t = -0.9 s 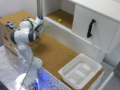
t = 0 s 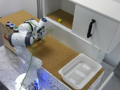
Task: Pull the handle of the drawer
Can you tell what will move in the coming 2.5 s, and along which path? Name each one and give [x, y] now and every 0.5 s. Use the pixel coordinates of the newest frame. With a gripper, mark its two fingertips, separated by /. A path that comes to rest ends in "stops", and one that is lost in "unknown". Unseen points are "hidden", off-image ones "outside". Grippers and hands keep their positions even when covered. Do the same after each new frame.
wooden drawer with black handle: [30, 37] [31, 38] [33, 39] [34, 40] [35, 40] [37, 41]
gripper: [39, 36]/[38, 35] [42, 38]/[41, 37] [45, 40]/[44, 39] [46, 40]/[45, 39] [48, 42]/[47, 41] [51, 45]/[48, 40]

